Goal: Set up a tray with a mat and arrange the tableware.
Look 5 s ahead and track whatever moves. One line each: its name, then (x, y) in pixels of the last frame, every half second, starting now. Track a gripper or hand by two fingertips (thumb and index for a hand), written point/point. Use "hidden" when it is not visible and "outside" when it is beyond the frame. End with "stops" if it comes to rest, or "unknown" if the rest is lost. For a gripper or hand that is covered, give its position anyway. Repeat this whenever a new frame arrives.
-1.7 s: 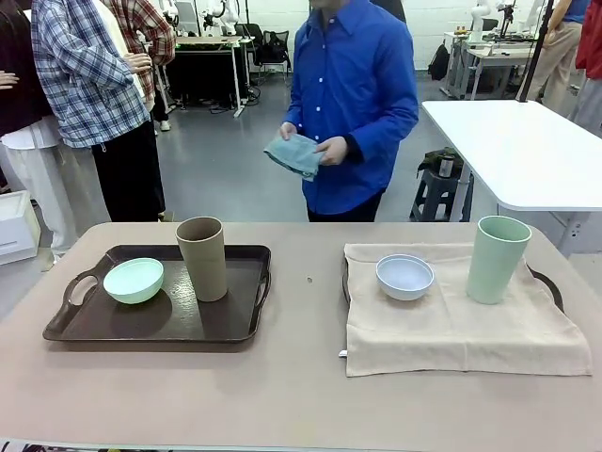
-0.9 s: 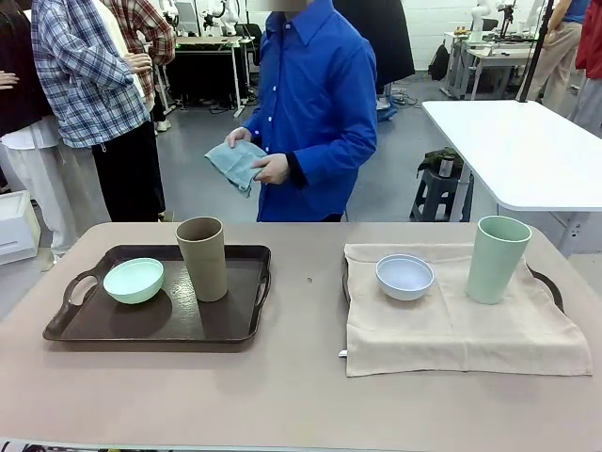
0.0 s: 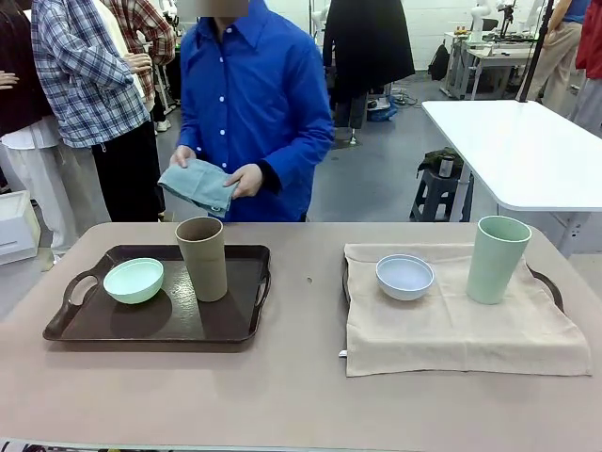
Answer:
teal cloth mat: (198, 186) (192, 189) (193, 189) (186, 193) (180, 195) (187, 186) (195, 177) (190, 163) (207, 159) (217, 162) (217, 166)
hand on the left: (184, 167)/(185, 170) (173, 171)/(172, 177) (172, 172)/(170, 178) (162, 177)/(159, 183) (154, 179)/(150, 185) (159, 171)/(156, 178) (173, 150)/(170, 157) (185, 124)/(185, 133) (205, 128)/(199, 135) (209, 131)/(205, 139) (207, 128)/(206, 140)
hand on the right: (224, 185)/(229, 195) (220, 180)/(225, 189) (224, 179)/(228, 188) (219, 183)/(223, 191) (214, 185)/(219, 193) (223, 172)/(227, 182) (229, 174)/(236, 186) (229, 173)/(229, 205) (221, 148)/(225, 161) (219, 137)/(221, 143) (219, 135)/(219, 143)
robot's right gripper: outside outside outside outside outside outside outside outside (537, 159)/(529, 124) (434, 152)/(412, 134) (435, 149)/(413, 131)

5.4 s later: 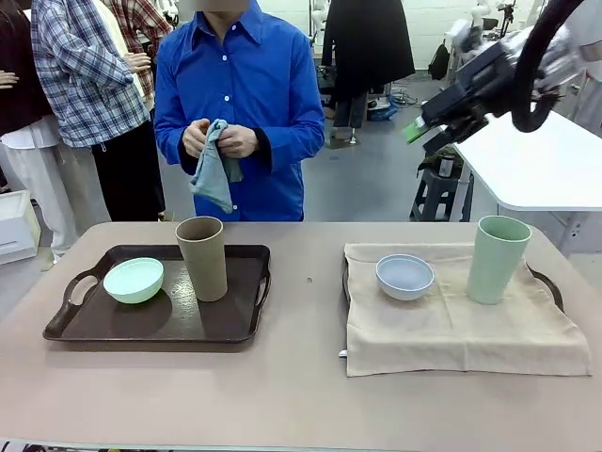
teal cloth mat: (214, 167) (218, 170) (222, 170) (219, 172) (217, 177) (214, 179) (209, 177) (198, 169) (188, 164) (191, 165) (200, 160)
hand on the left: (208, 122)/(206, 139) (209, 120)/(206, 141) (203, 127)/(204, 145) (196, 133)/(200, 148) (181, 136)/(188, 151) (171, 139)/(178, 153) (162, 137)/(167, 150) (155, 122)/(156, 136) (150, 107)/(151, 121) (173, 107)/(178, 117) (199, 111)/(201, 117)
hand on the right: (219, 135)/(217, 143) (214, 135)/(215, 143) (211, 136)/(213, 144) (222, 138)/(222, 146) (251, 140)/(248, 147) (263, 146)/(260, 155) (268, 161)/(264, 170) (267, 176)/(263, 186) (266, 188)/(262, 200) (240, 168)/(234, 177) (202, 120)/(202, 128)
robot's left gripper: outside (59, 170)/(9, 173) (68, 201)/(19, 200) (82, 219)/(36, 219) (94, 223)/(49, 224) (90, 224)/(47, 226) (91, 234)/(51, 234) (105, 244)/(66, 243) (117, 255)/(80, 253) (120, 264)/(83, 261) (128, 275)/(92, 273)
robot's right gripper: (427, 151)/(406, 137) (346, 181)/(338, 190) (278, 188)/(282, 202) (251, 216)/(256, 231) (250, 218)/(253, 232) (247, 218)/(253, 236) (243, 225)/(243, 247) (230, 239)/(230, 260) (221, 247)/(223, 267) (208, 254)/(212, 274) (201, 257)/(205, 276)

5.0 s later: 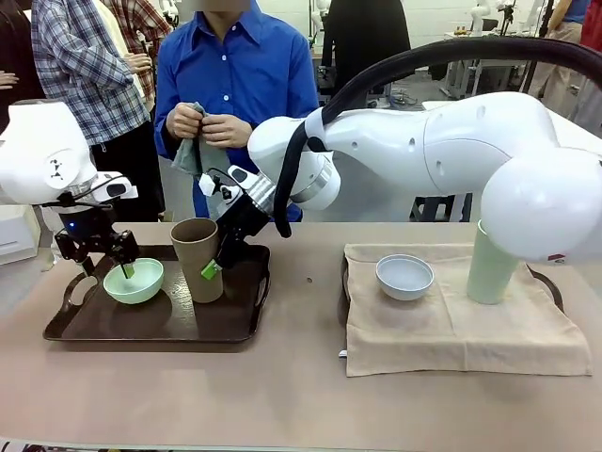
mint green bowl: (134, 281) (134, 281) (132, 281) (133, 278) (128, 257) (115, 229) (99, 200) (93, 188) stops
tall brown cup: (198, 259) (196, 258) (195, 257) (195, 256) (186, 225) (182, 199) (178, 176) (177, 168) stops
teal cloth mat: (200, 160) (212, 158) (219, 159) (209, 169) (193, 170) (193, 175) (198, 181) (197, 178) (194, 168) (184, 172) (164, 239)
hand on the left: (199, 111)/(201, 117) (198, 118)/(200, 126) (196, 122)/(198, 131) (193, 120)/(191, 128) (192, 120)/(191, 127) (188, 125)/(188, 133) (183, 131)/(185, 139) (158, 125)/(160, 135) (120, 110)/(120, 124) (79, 116)/(75, 129) (45, 215)/(39, 228)
hand on the right: (202, 120)/(202, 128) (212, 114)/(213, 122) (224, 114)/(226, 122) (224, 130)/(224, 138) (206, 125)/(207, 133) (210, 127)/(212, 136) (221, 133)/(223, 142) (241, 126)/(242, 136) (266, 111)/(266, 123) (273, 122)/(274, 134) (253, 228)/(257, 238)
robot's left gripper: (128, 275)/(92, 273) (112, 287)/(109, 287) (112, 288)/(112, 288) (113, 282)/(111, 282) (109, 264)/(107, 264) (83, 213)/(81, 213) (70, 192)/(67, 192) stops
robot's right gripper: (201, 257)/(205, 276) (195, 266)/(196, 271) (196, 260)/(199, 273) (195, 259)/(200, 274) (189, 226)/(195, 246) (186, 193)/(194, 215) (179, 167)/(188, 191) (183, 172)/(191, 195) stops

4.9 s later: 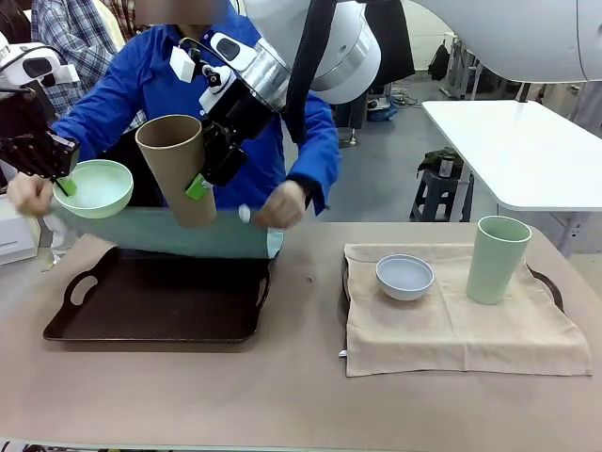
mint green bowl: (93, 188) (93, 188) (93, 188) (93, 188) (93, 188) (93, 188) (93, 188) (98, 205) (111, 231) (125, 254) (132, 272)
tall brown cup: (178, 170) (178, 170) (178, 170) (178, 170) (178, 170) (178, 170) (178, 171) (189, 188) (203, 222) (217, 249) (223, 258)
teal cloth mat: (167, 231) (152, 274) (150, 317) (150, 319) (154, 308) stops
hand on the left: (49, 199)/(44, 212) (27, 278)/(16, 292) (21, 331)/(0, 356) (93, 258)/(77, 264) (110, 245)/(98, 246) (129, 222)/(119, 223) (189, 210)/(181, 213) (218, 209)/(212, 215) (227, 193)/(225, 201) (235, 191)/(231, 199) (240, 194)/(235, 202)
hand on the right: (255, 217)/(261, 224) (247, 276)/(241, 294) (224, 321)/(229, 335) (262, 259)/(275, 267) (266, 245)/(276, 249) (281, 219)/(287, 222) (299, 214)/(304, 219) (308, 220)/(313, 227) (310, 220)/(315, 228) (312, 220)/(318, 228) (318, 220)/(323, 228)
robot's left gripper: (70, 192)/(68, 192) (70, 192)/(68, 192) (70, 192)/(68, 192) (70, 192)/(68, 192) (70, 192)/(68, 192) (70, 192)/(68, 192) (70, 192)/(68, 192) (74, 205)/(72, 205) (91, 238)/(89, 238) (105, 258)/(103, 259) (111, 273)/(109, 273)
robot's right gripper: (182, 171)/(190, 195) (182, 171)/(190, 195) (182, 171)/(190, 195) (182, 171)/(190, 195) (182, 171)/(190, 195) (182, 171)/(190, 195) (182, 171)/(190, 195) (190, 186)/(200, 210) (201, 222)/(212, 244) (215, 252)/(226, 273) (222, 257)/(235, 279)

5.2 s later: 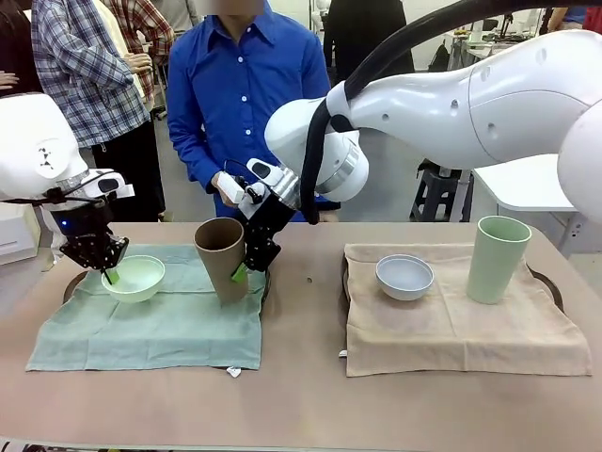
hand on the left: (243, 193)/(238, 202) (256, 186)/(253, 196) (249, 200)/(244, 211) (240, 215)/(234, 224) (229, 219)/(224, 229) stops
hand on the right: (321, 220)/(326, 228) (333, 220)/(338, 228) stops
robot's left gripper: (113, 280)/(111, 280) (116, 285)/(114, 285) (130, 281)/(96, 281) (126, 284)/(101, 284) (124, 277)/(88, 277) (108, 240)/(70, 236) (102, 225)/(62, 210) (100, 201)/(57, 186) (103, 209)/(62, 194) stops
robot's right gripper: (221, 256)/(234, 279) (219, 260)/(232, 282) (219, 258)/(234, 283) (235, 249)/(242, 271) (257, 241)/(261, 262) (309, 220)/(294, 234) (383, 187)/(343, 202) (415, 162)/(366, 179) (411, 169)/(363, 186) stops

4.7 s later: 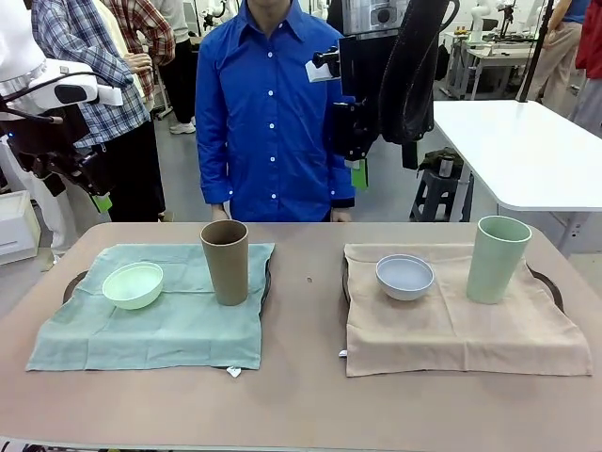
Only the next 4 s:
robot's left gripper: (104, 209)/(62, 194) (99, 209)/(58, 200) (68, 173)/(32, 188) (69, 149)/(39, 175) (66, 132)/(44, 169) (38, 124)/(20, 165) (34, 137)/(21, 182) (40, 167)/(21, 208) (42, 174)/(18, 214)
robot's right gripper: (410, 168)/(362, 185) (424, 165)/(379, 175) (532, 102)/(495, 65) outside outside outside outside outside outside

